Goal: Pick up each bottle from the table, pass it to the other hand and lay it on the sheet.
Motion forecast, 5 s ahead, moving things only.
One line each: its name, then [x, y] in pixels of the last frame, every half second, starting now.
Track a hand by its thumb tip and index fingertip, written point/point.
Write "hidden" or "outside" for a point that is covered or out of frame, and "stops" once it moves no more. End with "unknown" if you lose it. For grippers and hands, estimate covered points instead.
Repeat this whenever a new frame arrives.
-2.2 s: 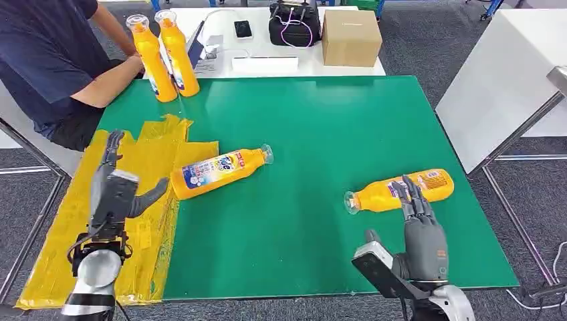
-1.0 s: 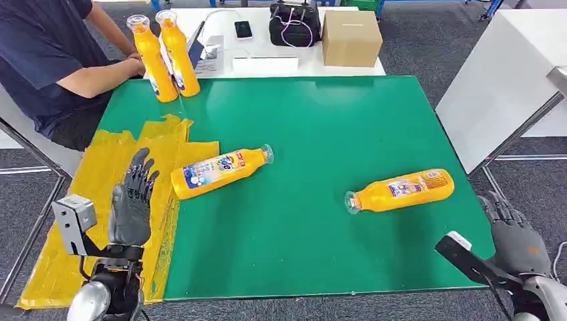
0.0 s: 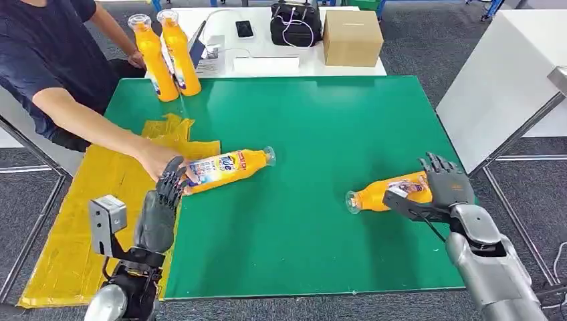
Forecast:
orange detergent bottle: [222, 169] [177, 117] [131, 66] [132, 67] [134, 68] [135, 69] [136, 70] [137, 69] [135, 70] [133, 68] [132, 66]
orange detergent bottle: [402, 191] [402, 191] [402, 191] [402, 191] [401, 191] [399, 193] [396, 198] [400, 208] [397, 207] [366, 188] [331, 164]
left robot hand: [150, 193]/[180, 158] [144, 188]/[175, 153] [138, 183]/[170, 148] [135, 180]/[169, 146] [131, 177]/[167, 143] [128, 173]/[166, 140] [129, 171]/[167, 138] [139, 177]/[175, 143] [140, 177]/[178, 144] [157, 182]/[175, 142] [177, 190]/[172, 139]
right robot hand: [411, 202]/[421, 160] [408, 199]/[413, 158] [406, 195]/[406, 157] [408, 197]/[409, 163] [411, 200]/[412, 169] [410, 202]/[410, 173] [407, 208]/[403, 177] [410, 220]/[404, 186] [407, 219]/[406, 191] [371, 205]/[380, 176] [329, 190]/[347, 157]
human hand on the left: [183, 161]/[194, 181] [156, 123]/[167, 138] [129, 85]/[140, 95] outside outside outside outside outside outside outside outside

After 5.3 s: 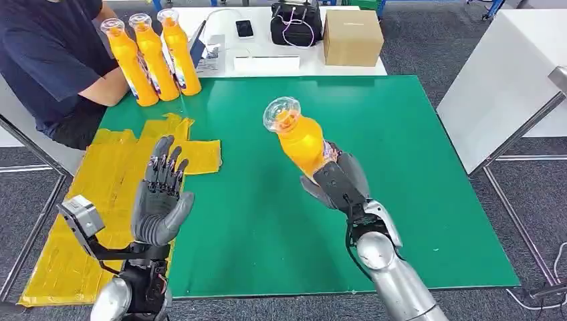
orange detergent bottle: [309, 150] [285, 149] [260, 148] [242, 152] [226, 161] [220, 166] [211, 180] [208, 185] [212, 187] [219, 190] [228, 195]
left robot hand: [190, 194]/[170, 137] [212, 200]/[190, 137] [235, 207]/[209, 137] [240, 206]/[210, 140] [232, 201]/[197, 144] [223, 195]/[204, 132] [212, 190]/[205, 133] [219, 190]/[198, 130] stops
right robot hand: [303, 180]/[327, 145] [283, 180]/[303, 142] [264, 180]/[278, 139] [250, 183]/[259, 140] [240, 188]/[244, 145] [233, 192]/[237, 149] [225, 204]/[228, 160] [222, 208]/[225, 167] [226, 210]/[229, 169] [232, 212]/[235, 174] [240, 216]/[242, 178]

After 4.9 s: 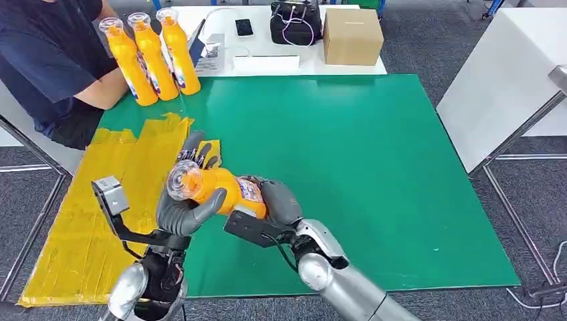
orange detergent bottle: [225, 193] [228, 198] [228, 199] [229, 199] [202, 192] [177, 193] [155, 197] [133, 201] [146, 212] [150, 212] [156, 201]
left robot hand: [221, 191]/[201, 131] [222, 190]/[201, 134] [217, 185]/[208, 159] [218, 184]/[210, 166] [187, 178]/[178, 161] [181, 189]/[170, 168] [183, 206]/[171, 178] [184, 222]/[171, 189] [187, 232]/[181, 198] [191, 235]/[186, 190] [221, 211]/[197, 145]
right robot hand: [237, 215]/[240, 177] [241, 219]/[243, 181] [240, 220]/[242, 182] [242, 220]/[243, 181] [276, 216]/[285, 167] [304, 231]/[313, 167] [328, 250]/[335, 170] [353, 269]/[357, 174] [351, 261]/[356, 169] [350, 251]/[357, 163] [388, 261]/[399, 173]
human hand on the left: outside outside outside outside outside outside outside outside outside [106, 43]/[120, 43] [128, 141]/[120, 153]

